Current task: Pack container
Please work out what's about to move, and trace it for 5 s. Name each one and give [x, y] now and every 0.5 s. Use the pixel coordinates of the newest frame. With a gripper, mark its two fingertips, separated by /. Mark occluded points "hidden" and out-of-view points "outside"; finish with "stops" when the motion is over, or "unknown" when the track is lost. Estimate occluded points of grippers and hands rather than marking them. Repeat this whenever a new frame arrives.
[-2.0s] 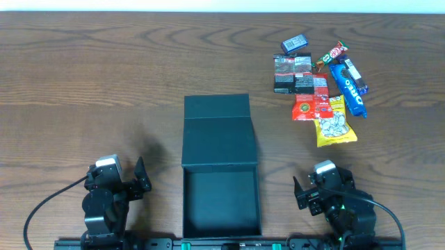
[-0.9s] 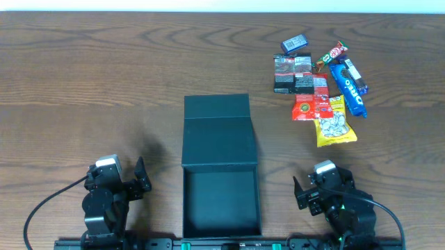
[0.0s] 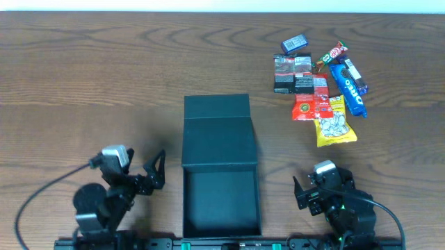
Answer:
dark green box with hinged lid: [220, 166] [220, 166] [220, 166] [220, 166] [220, 165] [222, 147] [222, 115] [222, 97] stops
robot's left gripper: [132, 150]/[163, 153] [151, 131]/[185, 137] [168, 162]/[201, 159] [171, 181]/[196, 179] [179, 177]/[188, 176] [186, 146]/[186, 146] [190, 108]/[190, 108] [182, 99]/[194, 100] [167, 89]/[200, 89] [154, 75]/[192, 75] [155, 69]/[192, 69]
robot's right gripper: [295, 178]/[329, 165] [295, 178]/[329, 165] [295, 178]/[329, 165] [295, 178]/[329, 165] [295, 178]/[329, 165] [295, 178]/[329, 165] [295, 179]/[329, 165] [295, 178]/[329, 165] [295, 178]/[329, 165] [291, 161]/[325, 149] [306, 141]/[322, 139]

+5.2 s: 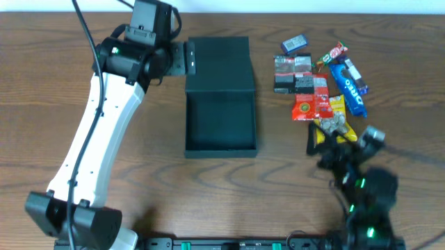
black snack packet: [293, 74] [293, 74] [292, 73] [286, 73] [283, 71] [284, 66] [263, 76] [217, 104] [204, 120] [211, 125] [213, 126]
robot's left gripper: [154, 55]/[192, 54] [145, 61]/[179, 55] [141, 61]/[175, 54] [141, 60]/[175, 55] [141, 60]/[175, 55] [141, 60]/[175, 55] [116, 60]/[150, 51] [107, 59]/[141, 48] [109, 59]/[142, 49] [109, 61]/[142, 51] [115, 63]/[139, 55]
robot's right gripper: [313, 121]/[334, 129] [312, 55]/[339, 61] [291, 71]/[313, 75] [295, 74]/[300, 75] [286, 72]/[298, 74] [285, 74]/[285, 74] [267, 54]/[267, 54] [223, 102]/[223, 102] [203, 112]/[203, 112] [208, 126]/[230, 123] [232, 128]/[232, 128]

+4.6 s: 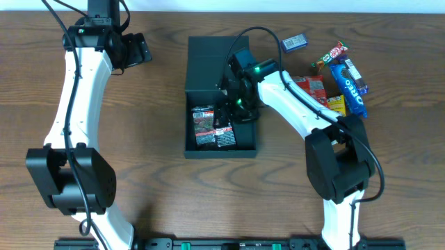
red snack packet: [309, 101] [309, 101] [309, 101] [309, 101] [309, 101] [309, 101] [309, 101] [309, 101] [299, 85] [282, 74] [243, 99]
robot's left gripper: [109, 61]/[142, 51] [124, 62]/[136, 59] [159, 108]/[159, 108] [187, 112]/[187, 112] [187, 115]/[188, 115] [187, 115]/[187, 115] [172, 98]/[172, 97] [171, 97]/[171, 97] [170, 98]/[171, 97] [156, 89]/[157, 88] [112, 80]/[112, 80]
robot's right gripper: [215, 128]/[234, 125] [232, 129]/[232, 129] [238, 125]/[238, 125] [235, 124]/[235, 124] [224, 134]/[224, 134] [234, 105]/[234, 105] [309, 77]/[335, 73] [299, 97]/[323, 93] [308, 95]/[310, 95] [264, 70]/[266, 69] [214, 111]/[217, 111]

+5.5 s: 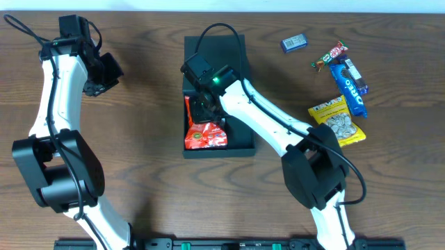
yellow Hacks candy bag: [337, 123] [337, 123] [337, 123] [337, 123] [337, 123] [323, 103] [271, 79] [220, 93] [209, 105] [208, 111] [208, 111]
robot's right gripper: [201, 120]/[204, 120] [192, 123]/[221, 118] [296, 79]/[329, 73] [322, 123]/[350, 119] [322, 130]/[346, 128] [334, 124]/[334, 124] [265, 77]/[265, 77] [216, 101]/[217, 101] [204, 115]/[205, 115] [191, 116]/[212, 121] [207, 101]/[207, 101]

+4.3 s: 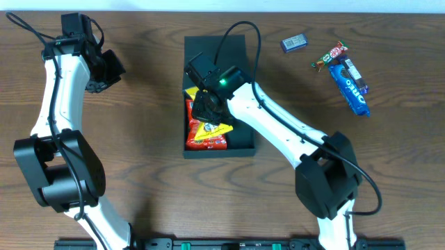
blue Oreo pack: [349, 90] [349, 90] [349, 90] [349, 90] [349, 90] [349, 90] [349, 90] [349, 90] [349, 90] [345, 91] [312, 100]
robot's left gripper: [115, 76]/[116, 76] [115, 76]/[116, 75] [129, 78]/[130, 78] [174, 115]/[174, 115] [179, 114]/[180, 114] stops
robot's right gripper: [204, 119]/[207, 120] [190, 114]/[210, 116] [244, 89]/[244, 89] [237, 105]/[237, 105] [216, 119]/[216, 119] [229, 97]/[229, 97] [329, 66]/[338, 65] [334, 79]/[364, 71] [331, 86]/[352, 80] [332, 85]/[345, 82] [306, 74]/[318, 72]

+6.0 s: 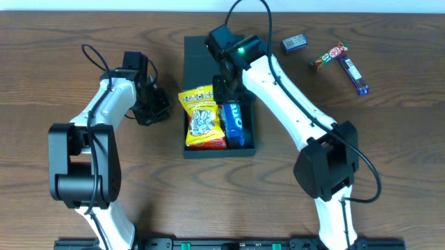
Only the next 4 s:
robot's right gripper: [222, 102]/[236, 102] [228, 115]/[240, 116] [222, 110]/[239, 111] [232, 111]/[235, 110] [245, 114]/[245, 114] [240, 119]/[240, 119] [239, 95]/[239, 95] [339, 46]/[339, 46] [348, 54]/[380, 52]

